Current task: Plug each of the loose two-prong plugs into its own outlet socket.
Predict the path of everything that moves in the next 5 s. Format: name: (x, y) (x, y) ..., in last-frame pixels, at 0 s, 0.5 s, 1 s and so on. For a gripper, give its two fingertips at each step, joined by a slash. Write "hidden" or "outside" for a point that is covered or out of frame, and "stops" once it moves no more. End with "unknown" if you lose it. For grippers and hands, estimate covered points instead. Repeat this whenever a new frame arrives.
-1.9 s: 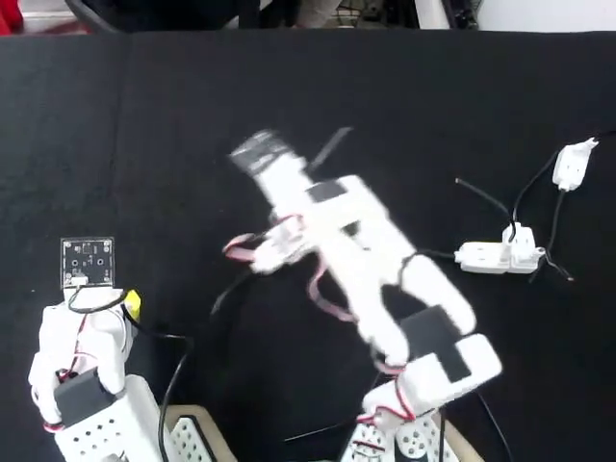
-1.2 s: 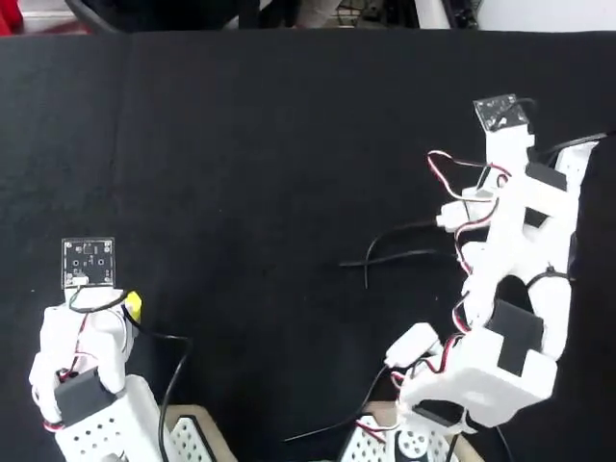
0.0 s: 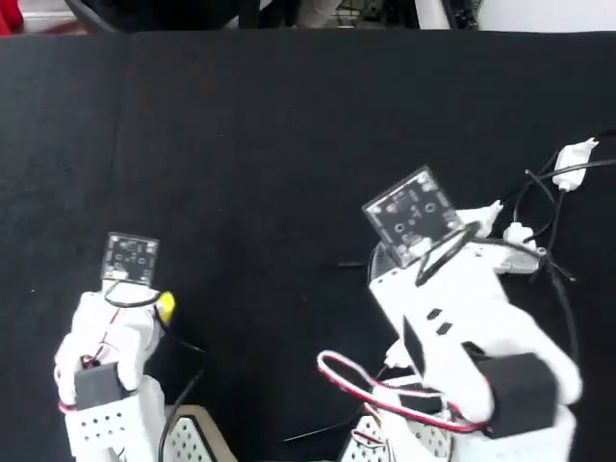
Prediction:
left gripper: (133, 295)/(167, 295) (147, 293)/(180, 293) (147, 296)/(166, 297) (146, 298)/(156, 300) (141, 297)/(151, 299) (139, 297)/(148, 299) (139, 297)/(148, 299) (139, 297)/(148, 299) (139, 297)/(148, 299) (143, 313)/(152, 315) (143, 316)/(153, 318)
right gripper: (376, 269)/(390, 251) (357, 285)/(365, 278) (369, 301)/(377, 295) (377, 309)/(385, 304) stops

